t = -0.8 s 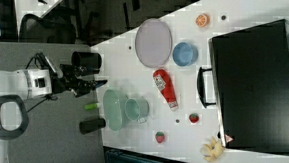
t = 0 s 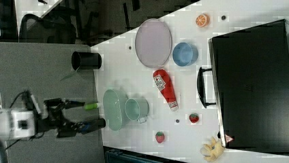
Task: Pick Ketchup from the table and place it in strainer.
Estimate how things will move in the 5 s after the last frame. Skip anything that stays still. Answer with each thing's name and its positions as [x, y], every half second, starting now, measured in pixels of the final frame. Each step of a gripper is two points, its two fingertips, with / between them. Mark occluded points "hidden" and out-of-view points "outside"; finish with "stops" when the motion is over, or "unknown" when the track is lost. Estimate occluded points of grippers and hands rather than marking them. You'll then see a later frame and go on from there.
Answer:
black robot gripper: [85, 104]/[98, 126] [110, 97]/[120, 112] [136, 90]/[142, 98] [159, 85]/[162, 86] [169, 92]/[173, 93] [164, 96]/[170, 95] [156, 100]/[164, 97] [122, 94]/[128, 93] [104, 98]/[109, 98] [96, 108]/[100, 108] [98, 109]/[102, 109]

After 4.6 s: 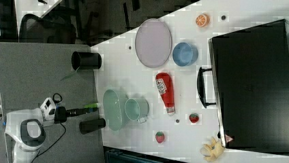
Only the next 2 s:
black robot gripper: [95, 109]/[99, 109] [99, 109]/[102, 109] [102, 109]/[106, 109] [105, 109]/[110, 109] [90, 93]/[99, 99]

